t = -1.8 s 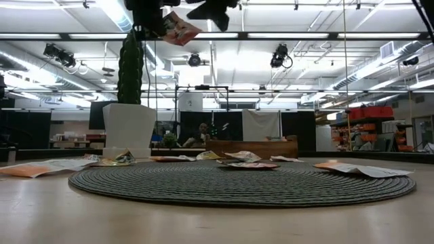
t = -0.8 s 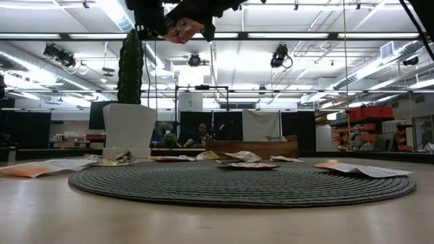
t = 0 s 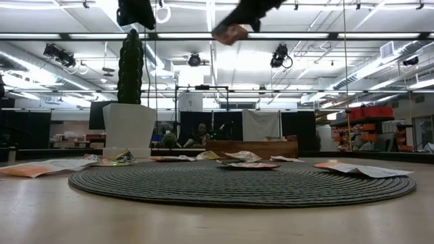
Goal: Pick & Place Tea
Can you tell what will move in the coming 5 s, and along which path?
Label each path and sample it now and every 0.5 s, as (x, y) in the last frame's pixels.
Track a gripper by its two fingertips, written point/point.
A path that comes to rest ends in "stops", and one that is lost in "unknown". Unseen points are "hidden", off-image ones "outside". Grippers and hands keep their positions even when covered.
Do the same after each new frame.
pink tea packet: (230, 34) (256, 76) (272, 104) (274, 122) (275, 132) (277, 137) stops
robot's left gripper: (153, 30)/(154, 26) (169, 20)/(171, 15) (185, 7)/(186, 1) outside outside outside outside (171, 15)/(172, 10) (132, 51)/(131, 40) (33, 106)/(11, 96) (17, 139)/outside
robot's right gripper: (224, 22)/(224, 22) (253, 61)/(253, 61) (275, 95)/(275, 95) (272, 113)/(272, 113) (272, 121)/(272, 121) (274, 126)/(275, 128) (270, 103)/(272, 108) (269, 58)/(268, 65) (272, 48)/(270, 57) (276, 48)/(272, 58) (269, 38)/(266, 48)

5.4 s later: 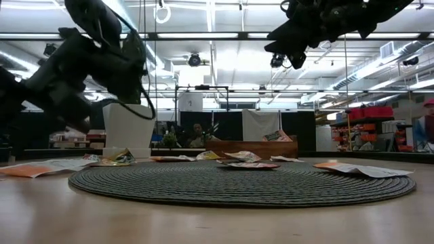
orange and yellow tea packet: hidden hidden hidden (93, 107) (205, 33) (231, 3) hidden hidden hidden (245, 25) (245, 67)
robot's left gripper: (7, 153)/outside outside outside (106, 98)/(105, 97) (208, 18)/(209, 18) outside outside outside outside outside outside
robot's right gripper: (268, 39)/(265, 49) (268, 39)/(265, 49) (267, 41)/(265, 51) (269, 34)/(267, 45) (269, 5)/(266, 16) outside outside outside outside (256, 1)/(256, 1) (246, 59)/(246, 59)

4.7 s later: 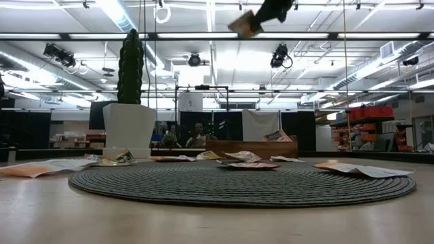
orange and yellow tea packet: (245, 25) (244, 95) (254, 132) (252, 136) (250, 142) stops
robot's left gripper: outside outside outside outside outside (185, 8)/(186, 5) (139, 57)/(138, 54) (87, 140)/(93, 137) (86, 154)/(106, 146) (80, 169)/(94, 165) (89, 162)/(90, 162)
robot's right gripper: (252, 23)/(252, 23) (248, 87)/(248, 87) (253, 124)/(253, 124) (252, 127)/(252, 127) (249, 131)/(249, 131) (246, 104)/(248, 105) (238, 55)/(240, 61) (243, 62)/(245, 71) (240, 58)/(242, 67) (240, 58)/(242, 68) (239, 62)/(241, 70)

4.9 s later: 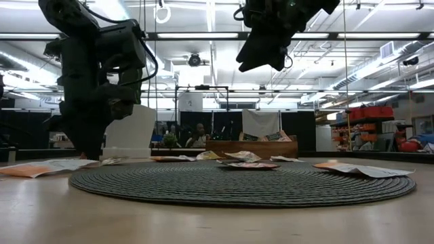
yellow patterned tea packet: (100, 159) (136, 120) (173, 80) (195, 56) (196, 55) (196, 52) (196, 44) (196, 36) (196, 32) (197, 32) (212, 39)
robot's left gripper: (88, 166)/(89, 166) (153, 101)/(153, 100) (188, 60)/(188, 60) (189, 60)/(189, 60) (188, 60)/(189, 60) (189, 54)/(190, 53) (182, 45)/(183, 43) (188, 37)/(189, 36) (189, 35)/(190, 34) (188, 35)/(190, 33) (179, 29)/(187, 17)
robot's right gripper: (239, 62)/(241, 70) (237, 42)/(240, 52) (224, 33)/(228, 44) (203, 37)/(210, 54) (198, 45)/(200, 51) (207, 45)/(208, 45) (227, 39)/(227, 39) (212, 16)/(214, 30) (200, 20)/(203, 38) (200, 27)/(200, 28) (206, 30)/(206, 30)

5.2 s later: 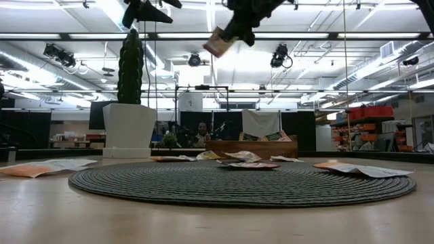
yellow patterned tea packet: (220, 42) (245, 100) (248, 133) (248, 140) stops
robot's left gripper: (174, 21)/(182, 7) (172, 18)/(180, 3) (171, 18)/(180, 3) (171, 18)/(179, 3) (171, 20)/(179, 5) (169, 23)/(177, 9) (176, 63)/(188, 49) (200, 122)/(216, 109) (210, 155)/(228, 142) (220, 159)/(237, 146) (225, 155)/(232, 150)
robot's right gripper: (222, 37)/(222, 37) (244, 92)/(244, 92) (246, 126)/(246, 126) (246, 134)/(246, 134) (245, 124)/(245, 124) (246, 114)/(247, 116) (261, 79)/(263, 86) (274, 67)/(278, 76) (273, 63)/(277, 73) stops

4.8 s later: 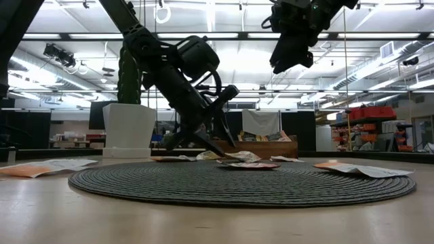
cream tea packet: (242, 157) (243, 156) (254, 128) (247, 69) (234, 1) hidden hidden hidden hidden hidden hidden
robot's left gripper: (224, 156)/(233, 149) (228, 153)/(229, 152) (244, 124)/(244, 124) (235, 65)/(235, 65) (224, 0)/(224, 0) outside outside outside outside outside (222, 1)/(222, 0)
robot's right gripper: (272, 63)/(275, 73) (270, 62)/(274, 72) (270, 62)/(274, 72) (268, 47)/(275, 57) outside/(255, 6) outside/(237, 4) outside outside outside outside (258, 43)/(258, 44)

